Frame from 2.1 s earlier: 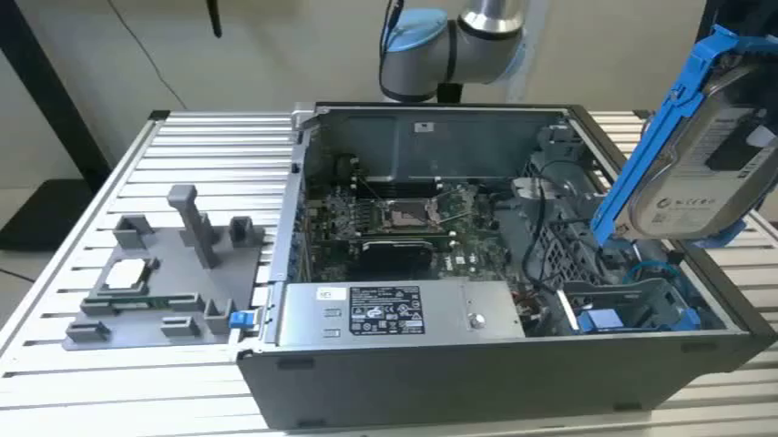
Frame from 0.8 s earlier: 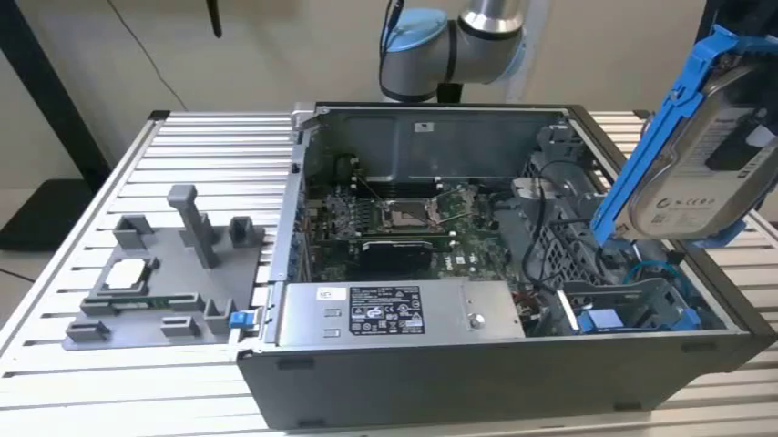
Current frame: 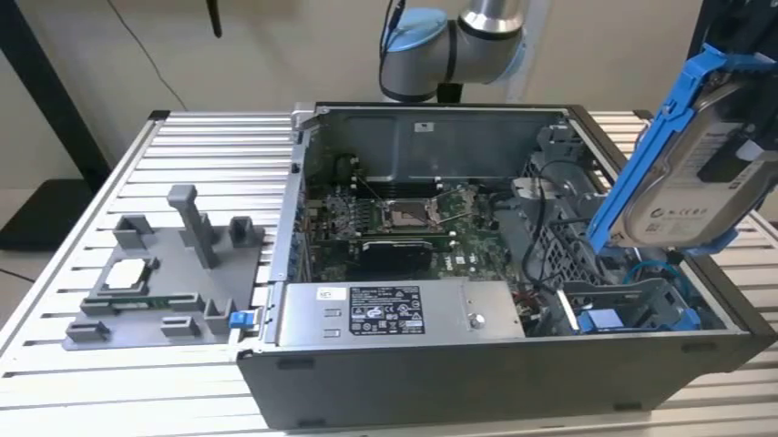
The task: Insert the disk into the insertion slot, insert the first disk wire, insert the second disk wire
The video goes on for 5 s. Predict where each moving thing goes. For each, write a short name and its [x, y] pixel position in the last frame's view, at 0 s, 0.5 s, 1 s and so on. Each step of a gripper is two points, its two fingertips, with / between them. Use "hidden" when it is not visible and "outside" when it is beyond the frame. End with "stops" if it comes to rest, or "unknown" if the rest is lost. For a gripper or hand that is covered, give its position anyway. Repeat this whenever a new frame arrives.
hard disk in blue caddy: [706, 159] [700, 168] [694, 176] [693, 178] [692, 180] [689, 185] [684, 191] [678, 199] [671, 208] [666, 216] [660, 223]
gripper: [674, 120]/[760, 196] [671, 127]/[754, 204] [668, 134]/[750, 211] [668, 138]/[748, 214] [668, 138]/[748, 215] [665, 142]/[744, 219] [662, 149]/[739, 226] [658, 158]/[733, 235] [654, 167]/[726, 244] [650, 174]/[718, 252] [646, 182]/[712, 259]

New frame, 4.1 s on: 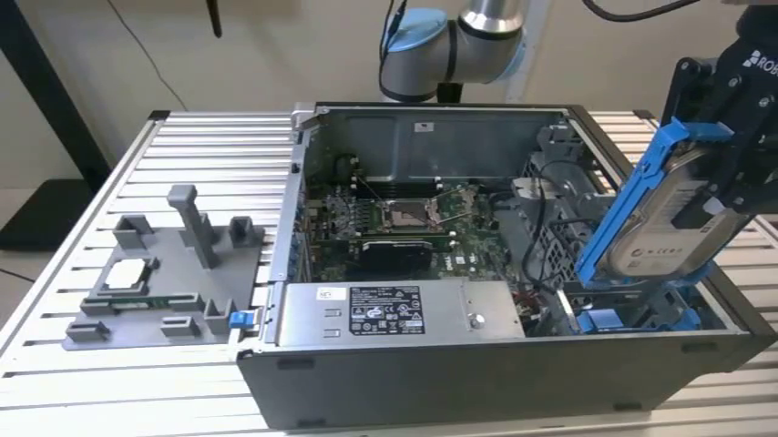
hard disk in blue caddy: [670, 210] [665, 217] [659, 224] [654, 232] [649, 239] [646, 242] [645, 244] [643, 247] [635, 261] [624, 284] [613, 307]
gripper: [653, 168]/[724, 246] [649, 176]/[717, 253] [645, 183]/[711, 260] [641, 191]/[705, 268] [637, 198]/[699, 275] [637, 199]/[697, 276] [637, 201]/[696, 277] [635, 204]/[693, 280] [630, 206]/[686, 281] [627, 210]/[681, 285] [626, 210]/[681, 285]

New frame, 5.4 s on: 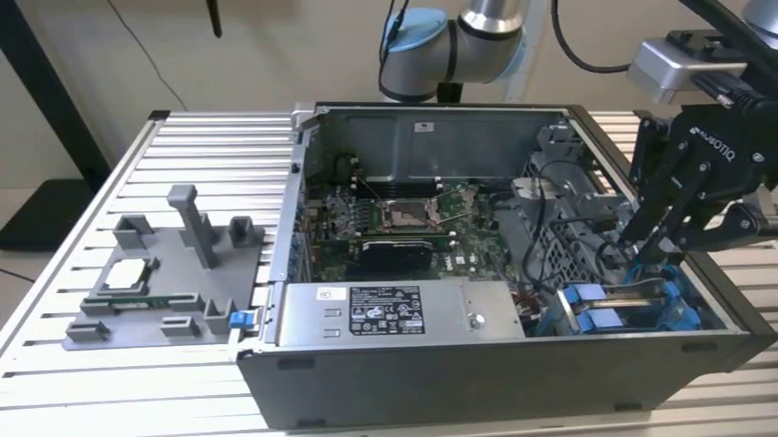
gripper: [623, 207]/[677, 282] [619, 199]/[672, 273] [613, 190]/[665, 264] [602, 181]/[649, 252] [596, 175]/[641, 244] [598, 176]/[648, 244] [595, 180]/[646, 247] [588, 184]/[641, 251] [584, 187]/[638, 254] [603, 227]/[603, 227] [603, 227]/[603, 227]

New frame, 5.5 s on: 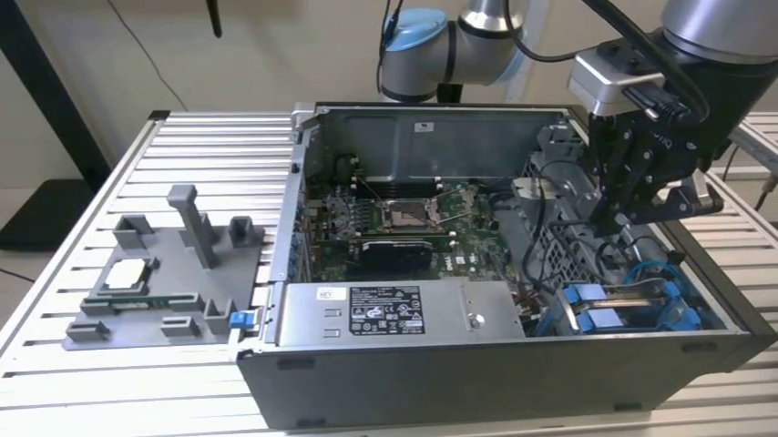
black disk wire: [577, 225] [579, 226] [581, 228] [584, 231] [585, 233] [586, 236] [587, 238] [587, 241] [588, 243] stops
gripper: [603, 229]/[603, 229] [605, 232]/[605, 232] [608, 236]/[608, 236] [613, 240]/[613, 240] [615, 244]/[615, 244] [614, 248]/[614, 248] [614, 252]/[614, 252] [615, 257]/[615, 257] [617, 261]/[617, 261] [621, 266]/[621, 266] [628, 267]/[628, 267]

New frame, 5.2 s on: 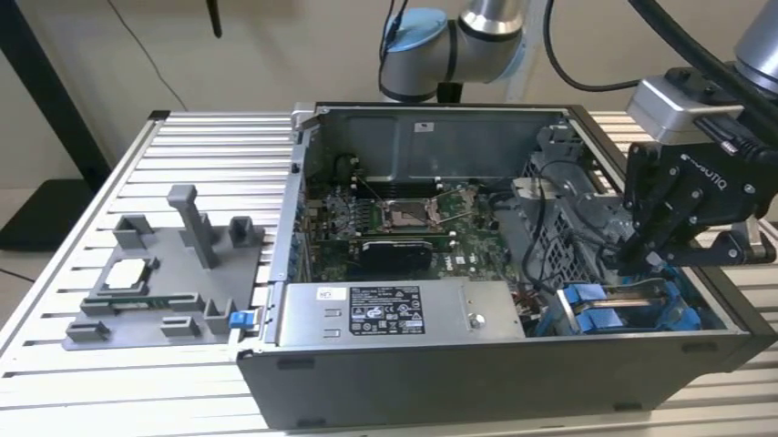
black disk wire: [594, 245] [599, 245] [602, 244] [605, 243] [607, 242] [607, 241] [607, 240] [611, 240] stops
gripper: [631, 267]/[631, 267] [638, 268]/[638, 268] [644, 268]/[644, 268] [649, 269]/[649, 269] [652, 269]/[652, 269] [651, 270]/[651, 270] [648, 267]/[648, 267] [655, 269]/[655, 269] stops

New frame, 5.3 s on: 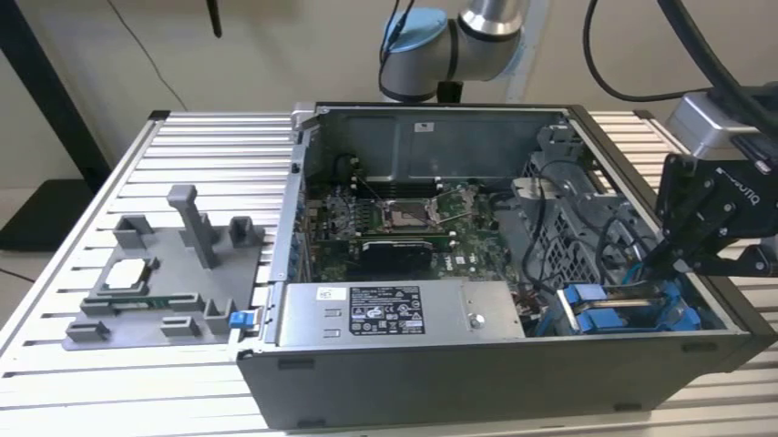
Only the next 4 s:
gripper: [658, 272]/[658, 272] [655, 274]/[655, 274] [651, 277]/[651, 277] [648, 278]/[648, 278] stops

